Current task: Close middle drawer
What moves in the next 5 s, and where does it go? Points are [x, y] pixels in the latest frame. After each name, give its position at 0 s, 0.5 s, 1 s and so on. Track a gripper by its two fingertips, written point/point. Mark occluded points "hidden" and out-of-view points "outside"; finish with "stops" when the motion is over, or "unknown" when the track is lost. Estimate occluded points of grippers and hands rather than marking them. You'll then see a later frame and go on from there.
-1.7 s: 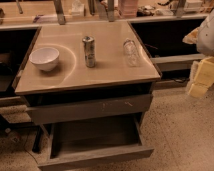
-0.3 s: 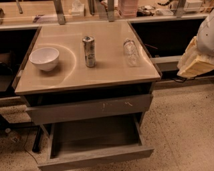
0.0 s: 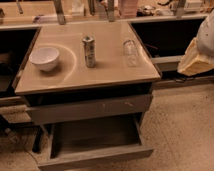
robot gripper: [180, 72]/[179, 68] [177, 78]/[176, 74] [168, 98]/[166, 94] [155, 125]/[154, 122] [149, 139]/[148, 135] [143, 150]/[142, 148] [129, 170]/[128, 169] [123, 170]/[122, 170] [122, 170]/[120, 170] [122, 170]/[120, 168] [126, 167]/[124, 165]

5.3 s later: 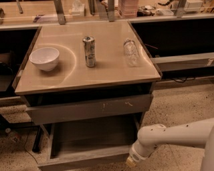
gray wooden drawer: [95, 143] [95, 141] [95, 139] [95, 138] [95, 137] [94, 133] [94, 130] [94, 126] [94, 124] stops
robot gripper: [129, 165]/[126, 162] [131, 160]/[129, 157] [131, 156]/[129, 153] [131, 153]/[129, 150] [131, 154]/[129, 151] [133, 149]/[131, 145] [135, 143]/[133, 140] [140, 135]/[138, 131] [141, 128]/[140, 124] [141, 127]/[140, 124] [153, 134]/[152, 131]

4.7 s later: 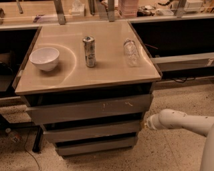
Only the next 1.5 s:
robot gripper: [141, 127]/[140, 124] [158, 138]/[157, 134] [175, 149]/[174, 145] [187, 157]/[186, 152]

